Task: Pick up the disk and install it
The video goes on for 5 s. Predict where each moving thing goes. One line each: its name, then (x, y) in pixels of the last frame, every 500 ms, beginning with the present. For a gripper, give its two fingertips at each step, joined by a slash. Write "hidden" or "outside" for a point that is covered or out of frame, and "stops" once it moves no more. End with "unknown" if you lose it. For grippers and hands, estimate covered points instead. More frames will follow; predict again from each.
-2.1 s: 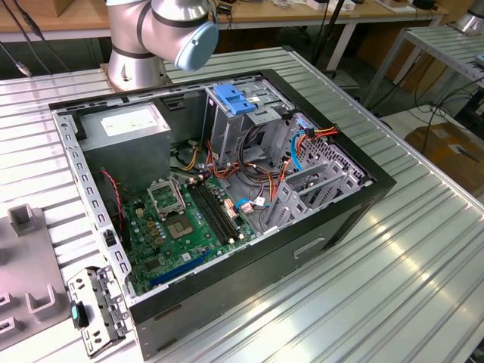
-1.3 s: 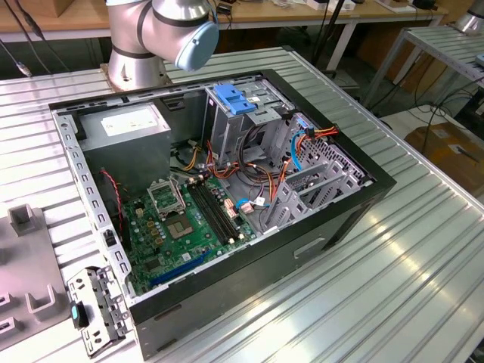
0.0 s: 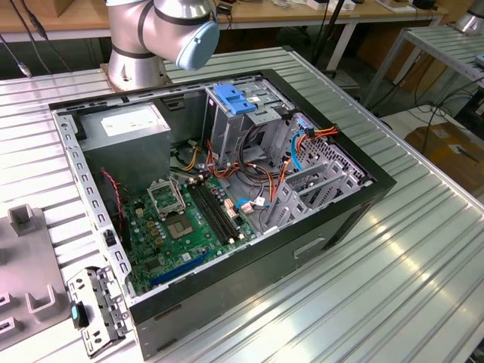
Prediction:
hard disk in blue caddy: hidden hidden hidden hidden hidden (2, 110) (4, 99) (6, 88) (8, 78) (10, 72) (11, 67)

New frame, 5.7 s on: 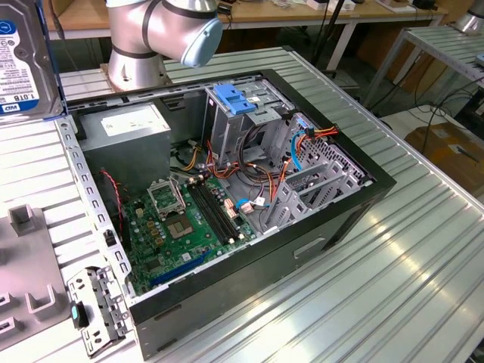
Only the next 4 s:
hard disk in blue caddy: (14, 59) (17, 57) (19, 55) (23, 55) (26, 58) (30, 61) (37, 61) (48, 59) (57, 58)
gripper: outside outside outside outside outside outside outside outside/(4, 47) (18, 32)/(23, 45)

